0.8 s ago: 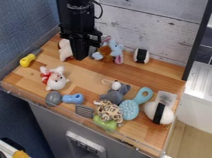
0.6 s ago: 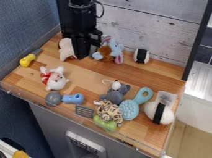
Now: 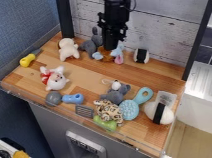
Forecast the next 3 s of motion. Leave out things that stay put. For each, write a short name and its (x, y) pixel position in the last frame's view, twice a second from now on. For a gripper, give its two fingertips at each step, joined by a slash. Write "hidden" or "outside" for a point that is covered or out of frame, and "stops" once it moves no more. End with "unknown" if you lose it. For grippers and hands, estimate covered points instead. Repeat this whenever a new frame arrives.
blue and brown plush mouse: (109, 51) (109, 51) (109, 52) (109, 48) stops
black robot gripper: (108, 49)/(110, 50) (116, 43)/(121, 44) (111, 48)/(122, 51) (110, 55)/(124, 62) (111, 61)/(121, 66) (113, 62)/(118, 64) (114, 62)/(116, 63)

